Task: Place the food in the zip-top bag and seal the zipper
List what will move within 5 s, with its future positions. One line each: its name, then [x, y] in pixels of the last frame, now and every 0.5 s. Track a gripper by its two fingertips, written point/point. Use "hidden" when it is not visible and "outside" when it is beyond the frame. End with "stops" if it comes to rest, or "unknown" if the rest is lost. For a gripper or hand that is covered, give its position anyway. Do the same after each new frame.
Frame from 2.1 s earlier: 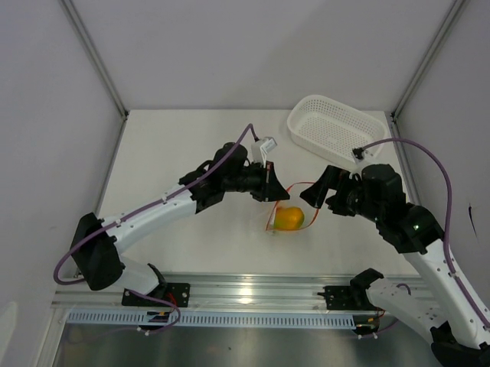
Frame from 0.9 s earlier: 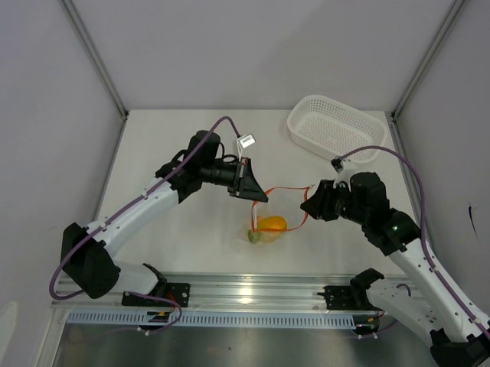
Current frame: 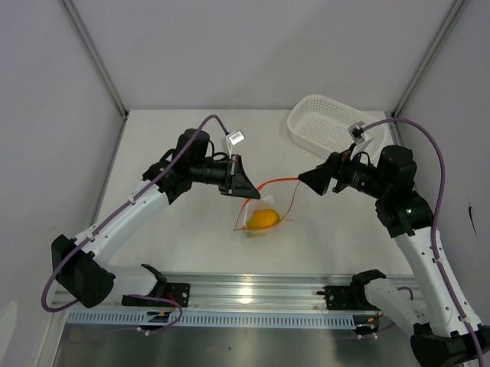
clear zip-top bag with orange zipper: [267, 208] [263, 207] [264, 209] [261, 206] [273, 214] [272, 236] [277, 239] stops
orange-green mango: [263, 219] [257, 219] [259, 220] [258, 218] [265, 220] [250, 233] [257, 238] [255, 243] stops
round orange fruit: hidden hidden hidden hidden [281, 221] [263, 249] [270, 255] stops
yellow pear: [256, 230] [245, 233] [247, 235] [247, 232] [293, 217] [280, 259] [288, 264] [289, 258] stops
robot's left gripper: [260, 196]/[260, 196] [256, 193]/[256, 193] [257, 192]/[257, 192] [257, 193]/[257, 193] [242, 190]/[256, 197] [267, 188]/[278, 214] [270, 188]/[277, 218] [283, 202]/[282, 230] [278, 220]/[279, 221] [274, 221]/[274, 221] [272, 217]/[273, 229]
robot's right gripper: [299, 175]/[316, 167] [297, 185]/[301, 177] [295, 187]/[295, 180] [285, 183]/[285, 183] [281, 197]/[281, 197] [279, 212]/[279, 212] [284, 219]/[284, 219] [282, 224]/[282, 224] [283, 221]/[284, 220] [283, 219]/[284, 217] [278, 216]/[278, 216]

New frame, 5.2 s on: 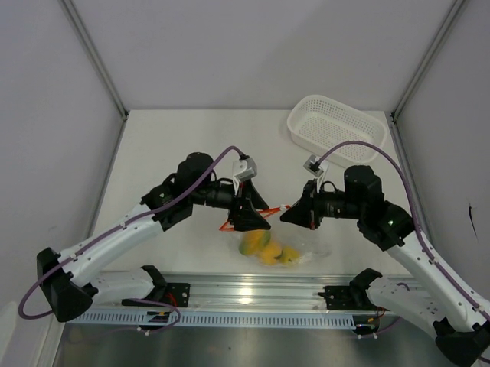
clear zip-top bag with orange zipper: [276, 239] [279, 239] [278, 239] [278, 239] [280, 237] [282, 233] [283, 230] [284, 227] [284, 225] [274, 230] [263, 240]
orange-green mango: [255, 241] [257, 237] [254, 239] [255, 240] [259, 240] [265, 239] [266, 237] [268, 237] [269, 237] [261, 241] [251, 245]
round orange fruit: [269, 252] [272, 252] [270, 253] [270, 253] [275, 250] [282, 248] [284, 246] [285, 244] [284, 243] [273, 247] [258, 255]
yellow pear: [288, 255] [290, 258] [289, 258] [289, 257] [294, 252] [301, 245] [302, 242] [303, 239] [301, 236] [287, 240] [271, 251]
robot's left gripper: [269, 208]/[271, 226] [278, 194]/[278, 218] [284, 204]/[283, 216] [284, 209]/[284, 214] [286, 209]/[286, 210] [285, 208]/[285, 208] [280, 206]/[280, 206] [269, 216]/[269, 217] [259, 225]/[259, 225] [254, 233]/[254, 233] [251, 230]/[251, 230]
robot's right gripper: [280, 217]/[280, 217] [280, 219]/[280, 219] [279, 220]/[279, 220] [278, 220]/[278, 220] [281, 217]/[281, 217] [286, 208]/[286, 208] [290, 200]/[290, 200] [298, 192]/[298, 192] [304, 188]/[304, 188] [298, 189]/[298, 189] [287, 205]/[291, 194]

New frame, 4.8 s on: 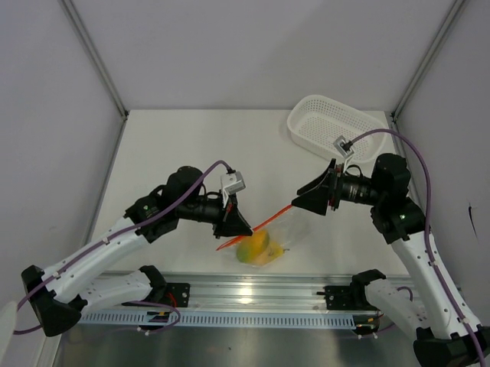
clear zip-top bag with orange zipper: [265, 238] [259, 242] [257, 245] [265, 243] [268, 237] [275, 236] [271, 234] [267, 209] [265, 188] stops
orange-green mango: [253, 245] [247, 245] [250, 244] [252, 244] [259, 235] [262, 233] [260, 230] [258, 208] [257, 186] stops
round orange fruit: [262, 255] [251, 257] [247, 259] [247, 260] [253, 248] [252, 247] [253, 243] [247, 223] [243, 201] [243, 200] [244, 197]
yellow pear: [274, 249] [266, 254] [264, 258] [266, 261] [270, 250] [270, 252] [273, 251] [265, 234] [261, 213] stops
robot's left gripper: [252, 232]/[252, 232] [250, 232]/[250, 232] [250, 232]/[250, 232] [251, 231]/[251, 231] [249, 227]/[249, 227] [232, 227]/[232, 228] [212, 214]/[230, 233] [201, 206]/[222, 223] [208, 210]/[229, 223] [211, 211]/[232, 223] [214, 214]/[234, 223]
robot's right gripper: [292, 201]/[297, 191] [265, 222]/[266, 210] [260, 226]/[262, 215] [256, 229]/[257, 226] [264, 219]/[264, 219] [271, 217]/[271, 217] [267, 214]/[267, 214] [265, 175]/[265, 175] [263, 158]/[264, 158] [262, 162]/[280, 157] [285, 170]/[310, 165]

